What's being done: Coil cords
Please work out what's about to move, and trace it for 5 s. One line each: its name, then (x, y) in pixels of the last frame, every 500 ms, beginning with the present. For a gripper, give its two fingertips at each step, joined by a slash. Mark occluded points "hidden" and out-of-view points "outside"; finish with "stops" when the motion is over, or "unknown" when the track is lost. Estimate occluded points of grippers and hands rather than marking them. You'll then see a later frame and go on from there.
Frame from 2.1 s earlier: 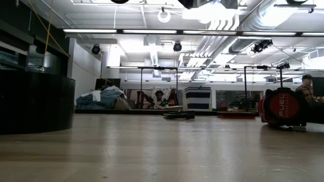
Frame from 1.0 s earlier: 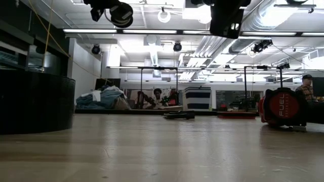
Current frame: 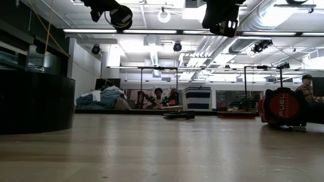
black spool with white cord: (121, 18) (119, 20) (118, 26) (116, 46) (121, 48) (124, 49) (104, 43) (99, 43) (101, 44) stops
robot's left gripper: (120, 7)/(120, 7) (118, 12)/(118, 11) (118, 11)/(118, 11) (116, 35)/(116, 35) (121, 38)/(121, 38) (128, 34)/(128, 34) (101, 36)/(101, 36) (97, 33)/(97, 32) (99, 34)/(99, 34) stops
robot's right gripper: (206, 29)/(206, 29) (184, 30)/(184, 30) (184, 33)/(184, 33) (186, 36)/(186, 36) (179, 47)/(179, 47) (181, 52)/(181, 52) (164, 26)/(164, 26) (165, 25)/(165, 25) (165, 24)/(165, 24) (164, 19)/(164, 19) (164, 15)/(164, 15)

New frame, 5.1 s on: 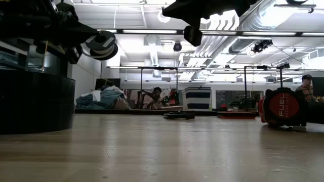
black spool with white cord: (101, 45) (101, 45) (103, 44) (105, 42) (108, 40) (101, 45) (81, 92) (76, 100) (83, 97) (100, 85) (125, 103)
robot's left gripper: (100, 35)/(100, 35) (100, 36)/(100, 35) (100, 35)/(99, 35) (102, 37)/(102, 37) (106, 30)/(106, 29) (98, 35)/(97, 35) (80, 77)/(80, 77) (74, 89)/(74, 89) (87, 76)/(87, 76) (99, 75)/(99, 75) (129, 86)/(129, 86)
robot's right gripper: (164, 15)/(164, 15) (165, 12)/(165, 12) (167, 9)/(167, 9) (168, 9)/(168, 9) (185, 10)/(185, 10) (192, 25)/(192, 25) (191, 27)/(191, 27) (193, 31)/(193, 31) (201, 47)/(201, 47) stops

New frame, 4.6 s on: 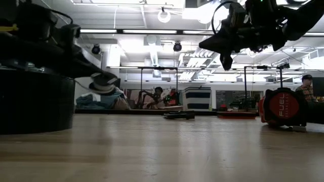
black spool with white cord: (104, 83) (130, 108) (139, 113) (140, 114) (142, 116) stops
robot's left gripper: (102, 74)/(103, 74) (133, 94)/(134, 94) (137, 107)/(139, 105) (133, 112)/(140, 103) (129, 109)/(135, 99) (114, 67)/(115, 65) (100, 31)/(99, 31) (102, 30)/(102, 30) (101, 46)/(100, 46) (99, 55)/(99, 55) (97, 64)/(97, 64)
robot's right gripper: (199, 46)/(199, 46) (199, 47)/(199, 47) (198, 46)/(198, 46) (198, 44)/(198, 44) (199, 45)/(199, 45) (199, 46)/(199, 46) (197, 41)/(197, 41) (216, 23)/(216, 23) (227, 74)/(227, 74) (251, 90)/(251, 90) (260, 78)/(260, 78)

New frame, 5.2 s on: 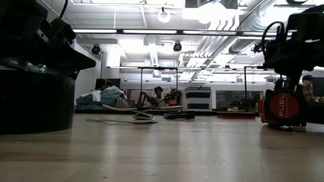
robot's left gripper: (97, 65)/(97, 65) (97, 66)/(97, 66) (96, 68)/(96, 68) (96, 68)/(96, 68) (96, 68)/(96, 68) (84, 42)/(84, 41) (78, 40)/(78, 40) (80, 43)/(80, 43) stops
robot's right gripper: (263, 68)/(263, 68) (265, 33)/(265, 33) (264, 38)/(264, 38) stops

